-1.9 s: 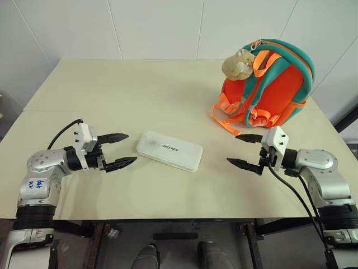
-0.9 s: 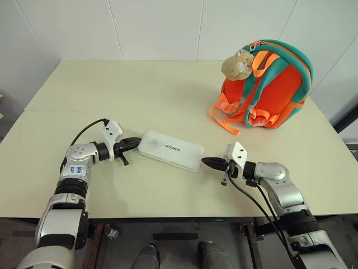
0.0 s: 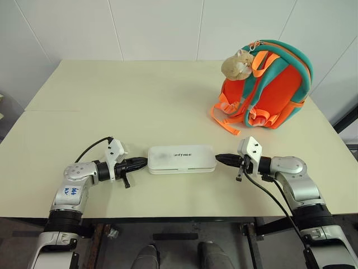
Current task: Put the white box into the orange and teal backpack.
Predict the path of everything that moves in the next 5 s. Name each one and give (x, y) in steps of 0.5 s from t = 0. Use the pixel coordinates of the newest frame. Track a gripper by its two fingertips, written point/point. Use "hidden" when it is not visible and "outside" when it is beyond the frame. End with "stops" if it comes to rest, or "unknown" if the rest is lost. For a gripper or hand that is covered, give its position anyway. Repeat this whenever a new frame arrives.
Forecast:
left gripper: (148, 160)/(148, 162) (143, 161)/(144, 163) (137, 162)/(138, 164) (134, 162)/(134, 164) (136, 160)/(137, 163) (138, 159)/(139, 162) (133, 157)/(138, 162) (135, 162)/(141, 157) (145, 165)/(152, 154) (157, 165)/(164, 154) (163, 162)/(169, 155)
right gripper: (215, 156)/(215, 157) (217, 156)/(217, 158) (219, 155)/(219, 157) (214, 157)/(214, 159) (209, 158)/(209, 161) (205, 159)/(204, 164) (222, 152)/(218, 167) (225, 156)/(222, 174) (220, 160)/(217, 178) (216, 163)/(214, 182) (212, 163)/(212, 183)

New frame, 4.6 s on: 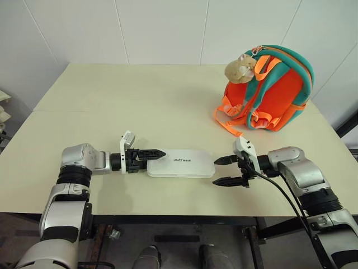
white box: (181, 163) (178, 163) (175, 161) (163, 158) (152, 152) (138, 145) (125, 145) (120, 134) (146, 126) (178, 120) hidden
orange and teal backpack: (269, 90) (269, 90) (270, 86) (266, 84) (261, 83) (248, 88) (222, 115) (219, 127) (220, 129) stops
plush hamster zipper charm: (241, 70) (241, 70) (240, 66) (236, 64) (227, 61) (206, 72) (183, 110) (183, 124) stops
left gripper: (158, 165)/(166, 154) (164, 161)/(170, 156) (159, 163)/(163, 160) (149, 161)/(152, 157) (139, 157)/(142, 153) (126, 150)/(128, 146) (114, 151)/(115, 147) (108, 142)/(109, 138) (131, 130)/(132, 132) (160, 119)/(163, 128) (192, 117)/(194, 127)
right gripper: (214, 163)/(212, 182) (212, 164)/(211, 184) (232, 154)/(227, 174) (239, 111)/(232, 120) (228, 95)/(223, 96) (209, 102)/(205, 101) (204, 136)/(203, 138) (205, 152)/(205, 156) (203, 156)/(204, 160) (201, 159)/(202, 163) (200, 160)/(200, 164)

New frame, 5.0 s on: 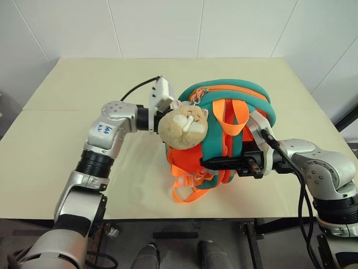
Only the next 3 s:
plush hamster zipper charm: (183, 127) (174, 135) (179, 134) (180, 131) (170, 139) (157, 149) (150, 156)
left gripper: (192, 117)/(194, 127) (187, 113)/(186, 139) (168, 115)/(167, 148) (179, 114)/(184, 151) (171, 124)/(178, 154) (156, 138)/(164, 158) (148, 146)/(156, 160)
right gripper: (200, 160)/(200, 164) (198, 164)/(198, 168) (198, 161)/(198, 165) (197, 160)/(197, 163) (198, 158)/(198, 161) (199, 156)/(200, 158) (202, 151)/(202, 154)

